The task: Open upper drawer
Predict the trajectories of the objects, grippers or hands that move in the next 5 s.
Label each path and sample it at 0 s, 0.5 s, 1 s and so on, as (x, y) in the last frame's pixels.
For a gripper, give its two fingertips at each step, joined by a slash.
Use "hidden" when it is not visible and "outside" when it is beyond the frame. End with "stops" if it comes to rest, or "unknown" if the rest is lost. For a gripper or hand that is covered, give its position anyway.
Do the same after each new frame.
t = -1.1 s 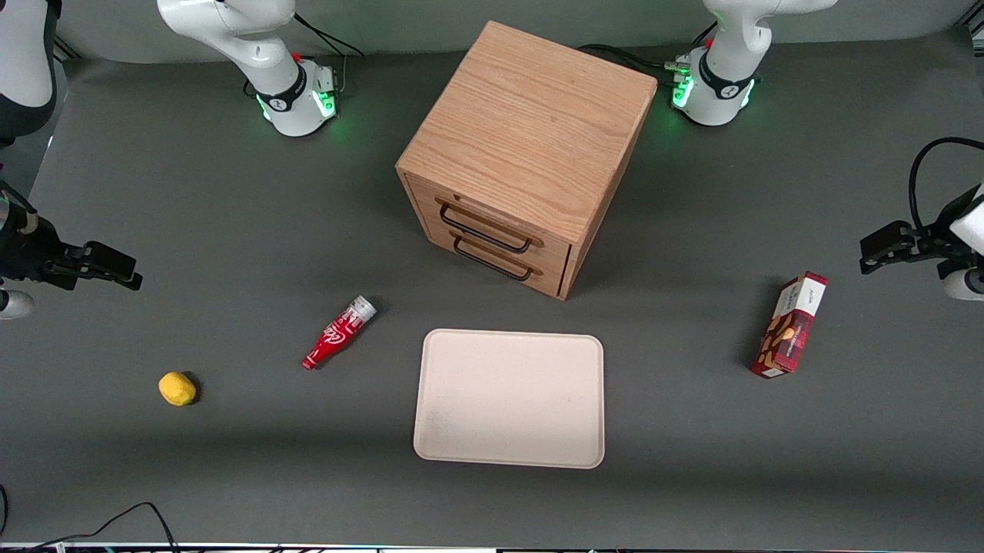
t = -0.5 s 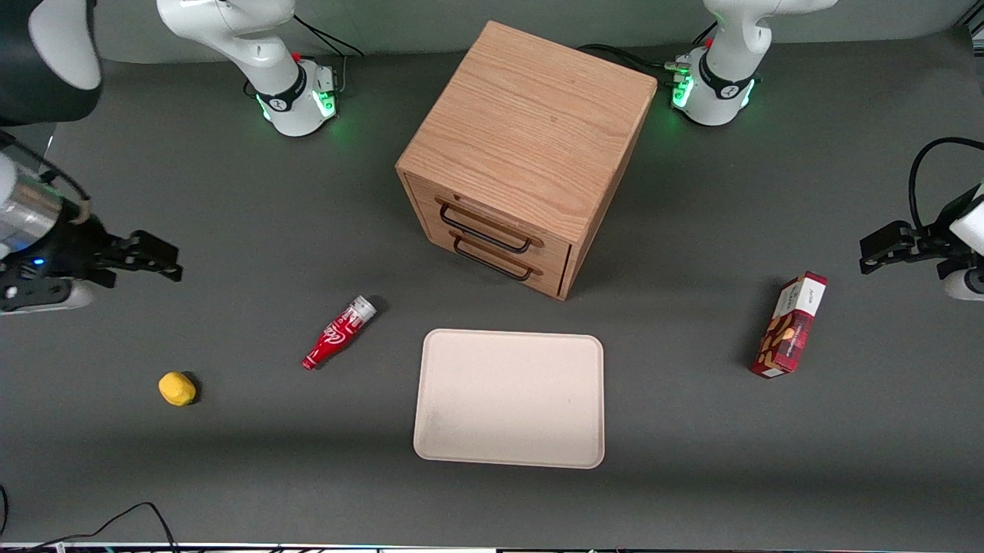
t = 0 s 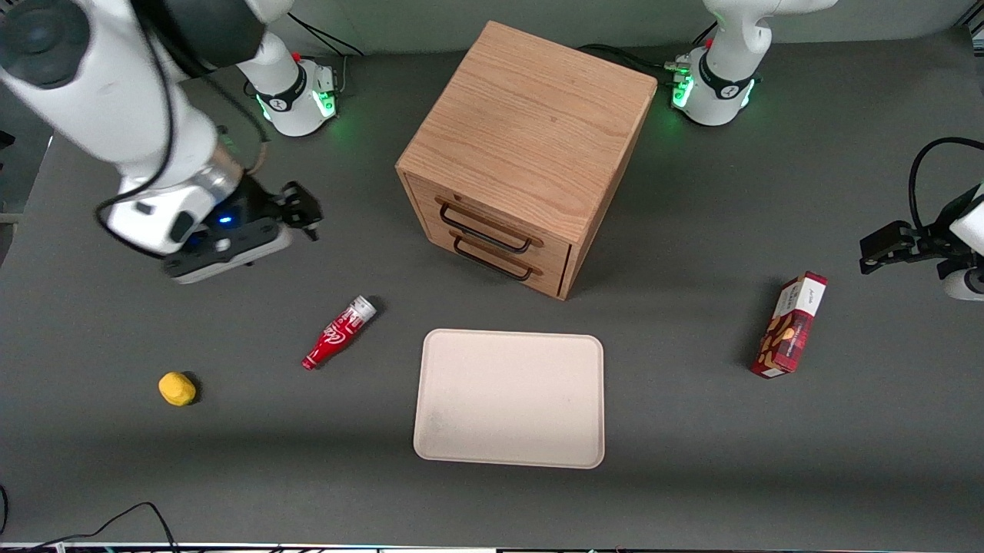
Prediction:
upper wooden drawer: (518, 166) (518, 166) (518, 166) (518, 166) (518, 166) (518, 166) (518, 166) (518, 168) (508, 185) (496, 208) (484, 229)
gripper: (255, 259)/(315, 236) (374, 257)/(423, 224) (432, 276)/(465, 231) (445, 273)/(473, 226) (451, 272)/(476, 226) (466, 270)/(490, 225) (470, 275)/(493, 231) (467, 284)/(489, 239) (450, 306)/(472, 261) (437, 334)/(460, 288) (425, 359)/(448, 311)

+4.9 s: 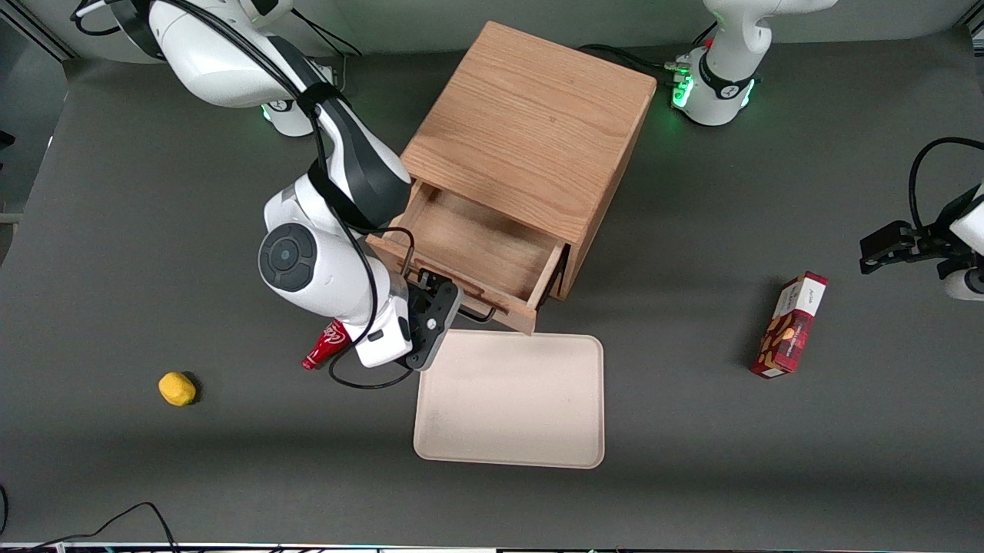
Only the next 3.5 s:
upper wooden drawer: (487, 223) (476, 245) (462, 270) (457, 280) stops
gripper: (428, 352)/(451, 305) (411, 378)/(434, 330) (384, 408)/(412, 360) (376, 419)/(406, 371) (377, 395)/(417, 350) (189, 317)/(250, 285) (79, 288)/(149, 282) (88, 286)/(145, 287)

